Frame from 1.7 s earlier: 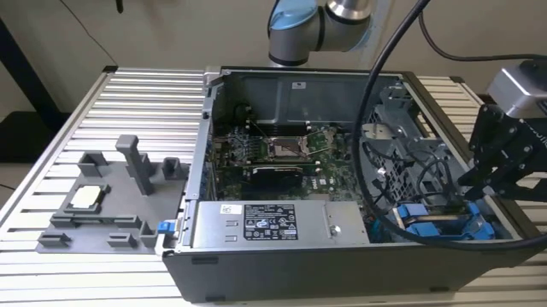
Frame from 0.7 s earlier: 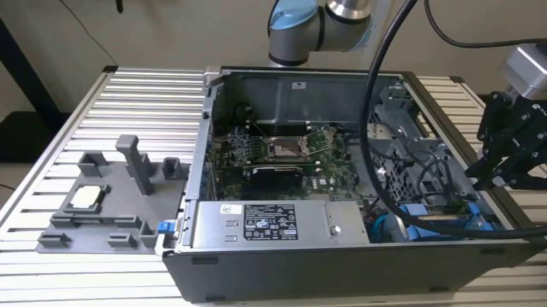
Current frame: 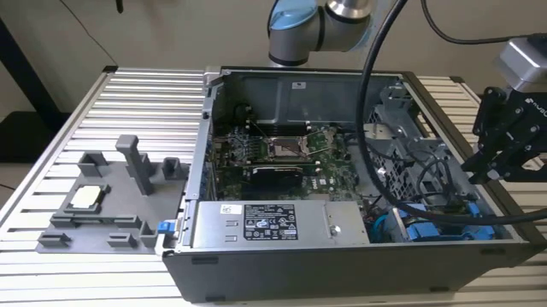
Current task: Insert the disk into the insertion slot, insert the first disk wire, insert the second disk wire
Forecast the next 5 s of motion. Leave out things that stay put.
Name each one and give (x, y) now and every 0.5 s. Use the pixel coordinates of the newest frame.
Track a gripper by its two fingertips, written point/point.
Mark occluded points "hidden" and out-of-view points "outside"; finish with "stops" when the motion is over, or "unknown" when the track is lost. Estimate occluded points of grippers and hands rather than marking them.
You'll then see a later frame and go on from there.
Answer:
gripper: (469, 167)/(476, 178) (464, 160)/(470, 170) (459, 153)/(465, 163) (455, 151)/(462, 161) (445, 151)/(451, 161) (431, 151)/(437, 161) (419, 151)/(424, 161) (415, 152)/(420, 162) (413, 152)/(418, 162) (410, 155)/(415, 165) (411, 156)/(416, 166)

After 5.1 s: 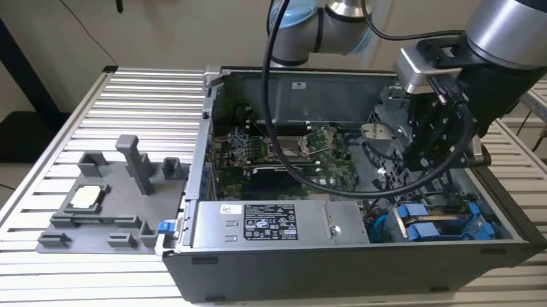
black disk cable: (396, 162) (396, 162) (396, 162) (396, 162) (396, 162) (396, 162) (396, 162) (396, 163) (397, 165) (399, 168) (403, 170)
gripper: (410, 156)/(416, 166) (409, 152)/(414, 162) (408, 152)/(412, 162) (407, 152)/(412, 162) (407, 153)/(412, 163) (407, 154)/(411, 162) (408, 156)/(410, 160) (408, 157)/(410, 160) (412, 165)/(413, 168) (415, 169)/(417, 172) (421, 175)/(423, 179)

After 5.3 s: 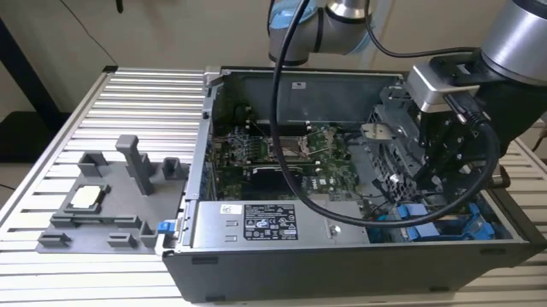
black disk cable: (405, 171) (409, 174) (413, 176) (416, 177) stops
gripper: (425, 180)/(427, 183) (431, 185)/(433, 189) (438, 188)/(441, 192) (445, 191)/(448, 195) (446, 193)/(449, 197) stops

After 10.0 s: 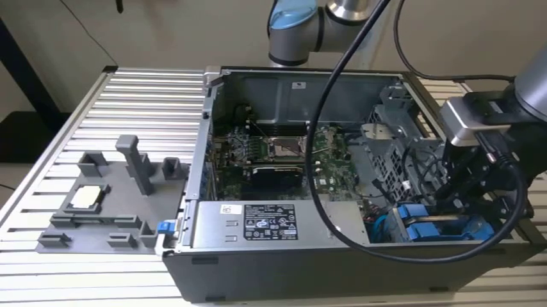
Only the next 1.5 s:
gripper: (443, 196)/(447, 204) (445, 193)/(449, 202) (448, 190)/(452, 199) (453, 184)/(458, 192)

